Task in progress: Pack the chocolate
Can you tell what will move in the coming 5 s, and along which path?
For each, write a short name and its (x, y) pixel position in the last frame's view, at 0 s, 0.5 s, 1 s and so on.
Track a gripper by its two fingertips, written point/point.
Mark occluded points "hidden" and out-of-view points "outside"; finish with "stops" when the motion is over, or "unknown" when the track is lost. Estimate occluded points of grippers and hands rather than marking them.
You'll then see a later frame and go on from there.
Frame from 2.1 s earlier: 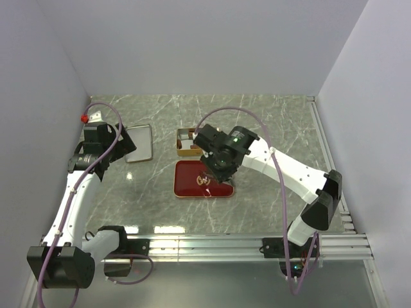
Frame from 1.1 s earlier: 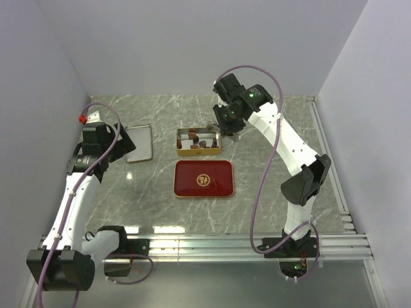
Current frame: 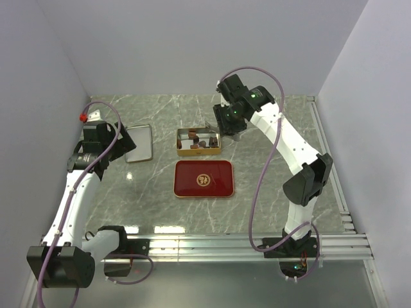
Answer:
metal tongs: (223, 132) (259, 135) (261, 155) (262, 171) (259, 170) (255, 156) (254, 152) stops
robot's left gripper: (112, 153)/(133, 142) (112, 153)/(132, 142) (112, 153)/(132, 142) (112, 154)/(132, 143) (112, 154)/(132, 143) (111, 153)/(132, 142) (110, 153)/(131, 142) (108, 153)/(128, 142) (104, 158)/(123, 146) (110, 156)/(121, 148) (112, 155)/(124, 149)
robot's right gripper: (222, 135)/(232, 133) (257, 139)/(267, 139) (260, 161)/(270, 161) (260, 177)/(270, 177) (255, 175)/(264, 175) (252, 160)/(261, 160) (249, 157)/(261, 157) (248, 158)/(263, 158) (251, 145)/(266, 146) (252, 139)/(267, 141) (251, 140)/(266, 141)

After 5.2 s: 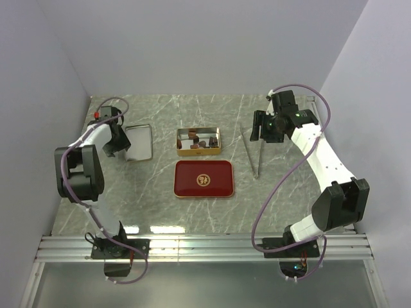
yellow bear-print tin lid with silver underside: (138, 143) (135, 133) (131, 122) (135, 106) (152, 86) (175, 88) (183, 88) (184, 87) (192, 94) (193, 109) (191, 118)
robot's left gripper: (115, 156)/(126, 150) (123, 157)/(124, 157) (124, 152)/(124, 152) (128, 129)/(128, 129) (154, 112)/(154, 112) (179, 115)/(179, 115) (185, 116)/(185, 116) (189, 119)/(191, 113) (168, 119)/(172, 103) (174, 107)/(180, 89) (173, 113)/(180, 95)
robot's right gripper: (251, 139)/(266, 141) (251, 140)/(266, 141) (251, 139)/(265, 141) (219, 123)/(231, 124) (191, 108)/(201, 108) (188, 106)/(198, 106) (193, 99)/(198, 99) (198, 96)/(200, 95) (205, 100)/(207, 99) (205, 115)/(207, 114) (201, 126)/(203, 124)

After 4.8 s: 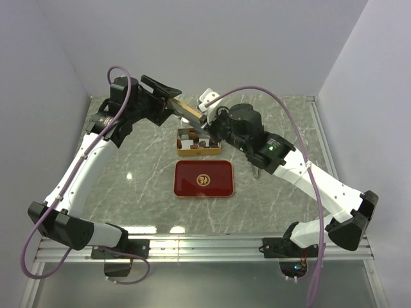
yellow bear-print tin lid with silver underside: (191, 119) (191, 117) (190, 120) (191, 123) (193, 124) (192, 117) (181, 107) (176, 90) (182, 90) (189, 93) (194, 93)
robot's left gripper: (173, 110)/(180, 92) (173, 115)/(178, 103) (172, 118)/(179, 102) (178, 111)/(179, 107) (181, 115)/(181, 113) (173, 104)/(173, 101) (167, 93)/(168, 92) (163, 77)/(163, 76) (167, 77)/(168, 76) (176, 82)/(176, 81) (178, 83)/(179, 82)
robot's right gripper: (201, 122)/(203, 120) (208, 125)/(209, 123) (206, 119)/(208, 117) (199, 126)/(201, 124) (197, 131)/(205, 121) (212, 137)/(225, 125) (212, 107)/(225, 104) (202, 103)/(204, 111) (201, 109)/(203, 119) (204, 106)/(206, 114) (211, 102)/(211, 105)

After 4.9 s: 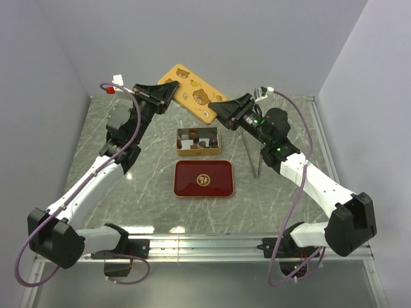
yellow bear-print tin lid with silver underside: (192, 94) (203, 92) (212, 99) (211, 115) (211, 126) (213, 132) (214, 136) (212, 138) (206, 139) (203, 138) (200, 138)
robot's left gripper: (178, 83)/(178, 82) (186, 97)/(189, 87) (184, 111)/(189, 99) (173, 122)/(181, 110) (179, 128)/(189, 119) (179, 133)/(190, 124) (182, 138)/(194, 130) (177, 139)/(190, 131) (174, 142)/(188, 134) (176, 144)/(189, 136) (177, 144)/(189, 137)
robot's right gripper: (210, 104)/(210, 108) (219, 96)/(220, 98) (226, 97)/(226, 97) (224, 109)/(224, 110) (223, 124)/(224, 125) (225, 126)/(225, 127) (228, 134)/(230, 136) (225, 137)/(229, 140) (221, 139)/(227, 142) (217, 137)/(223, 140) (214, 137)/(220, 140)

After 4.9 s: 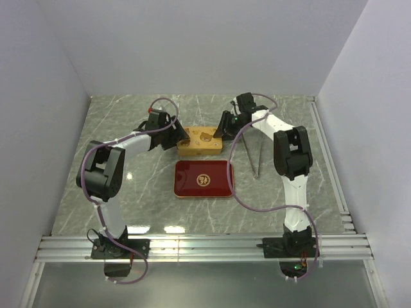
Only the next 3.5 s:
robot's left gripper: (177, 144)/(189, 137) (179, 143)/(186, 138) (179, 141)/(184, 138) (178, 144)/(185, 140) (177, 145)/(187, 140) (166, 138)/(180, 129) (123, 129)/(136, 117) (104, 131)/(119, 119)
robot's right gripper: (214, 137)/(220, 140) (214, 137)/(220, 140) (214, 137)/(221, 140) (212, 137)/(221, 141) (212, 139)/(222, 142) (214, 129)/(225, 132) (254, 118)/(266, 123) (284, 124)/(296, 131)

